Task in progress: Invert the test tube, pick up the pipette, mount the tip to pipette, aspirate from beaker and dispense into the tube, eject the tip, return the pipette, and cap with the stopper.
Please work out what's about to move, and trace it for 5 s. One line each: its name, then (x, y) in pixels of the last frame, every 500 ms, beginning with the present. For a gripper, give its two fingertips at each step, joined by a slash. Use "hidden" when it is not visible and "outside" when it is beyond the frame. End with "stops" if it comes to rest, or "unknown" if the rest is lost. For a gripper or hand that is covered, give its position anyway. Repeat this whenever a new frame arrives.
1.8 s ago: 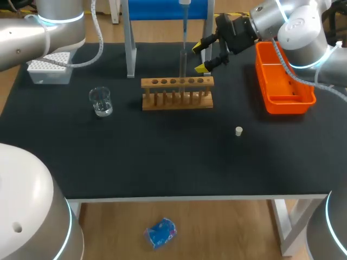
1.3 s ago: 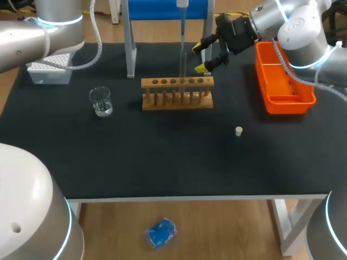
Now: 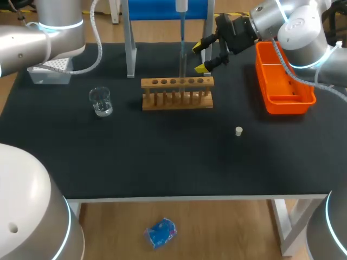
white and blue pipette with tip: (182, 5) (184, 5) (183, 5) (180, 5) (179, 6) (180, 7) (181, 9) (183, 10) (183, 13) (183, 15) (183, 16)
robot's left gripper: outside outside outside outside outside outside outside outside outside outside/(188, 2) outside/(188, 3)

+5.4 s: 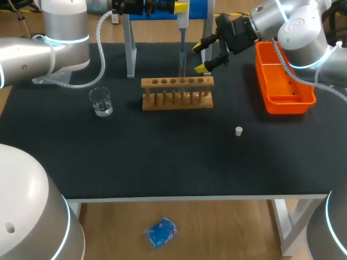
robot's right gripper: (194, 70)/(192, 53) (194, 70)/(192, 53) (194, 70)/(192, 53) (194, 70)/(192, 53) (202, 62)/(199, 45) (223, 31)/(217, 13) outside outside outside outside outside

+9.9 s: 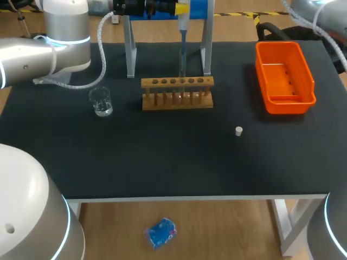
robot's right gripper: outside outside (226, 26)/(217, 9) (222, 47)/(216, 30) (217, 57)/(211, 39) (207, 73)/(203, 54) (198, 74)/(196, 56) (195, 73)/(192, 55) stops

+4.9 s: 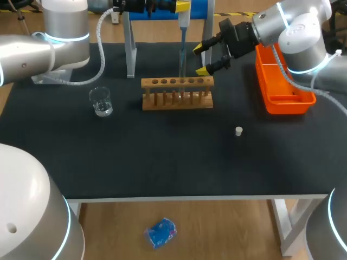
white and blue pipette with tip: (184, 16) (185, 12) (185, 8) (186, 4) (190, 1) (197, 2) (203, 9) (202, 31) (200, 46) (198, 53) (199, 72)
robot's left gripper: outside/(190, 4) outside outside outside outside outside outside (214, 15)/(213, 22) (208, 29)/(207, 36) (207, 33)/(207, 40) (206, 60)/(206, 68)
robot's right gripper: (195, 73)/(192, 54) (195, 73)/(192, 54) (195, 73)/(192, 54) (195, 73)/(192, 54) (195, 73)/(192, 54) (195, 73)/(192, 54) (195, 72)/(192, 54) (207, 74)/(202, 55) (216, 86)/(211, 65) (217, 86)/(211, 67) (221, 94)/(214, 74)

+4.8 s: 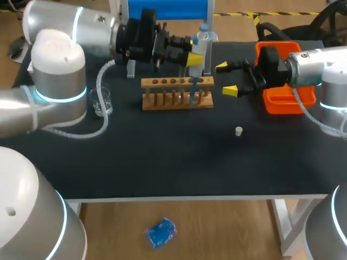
white and blue pipette with tip: (197, 64) (202, 84) (202, 84) (199, 84) (198, 85) (199, 87) (199, 87) (208, 85) (223, 81) (255, 64) (290, 42)
robot's left gripper: (205, 49)/(204, 57) (208, 71)/(208, 78) (207, 70)/(208, 77) (204, 71)/(205, 77) (203, 71)/(204, 78) (204, 74)/(205, 81) (204, 75)/(205, 82) (198, 62)/(202, 79) (183, 59)/(191, 80) stops
robot's right gripper: (221, 90)/(214, 71) (218, 99)/(211, 79) (217, 99)/(211, 79) (207, 102)/(201, 80) (194, 102)/(188, 80) (189, 97)/(186, 83) (189, 94)/(187, 88) (190, 94)/(189, 88) (213, 88)/(211, 82) (245, 69)/(244, 63) (280, 46)/(280, 40)

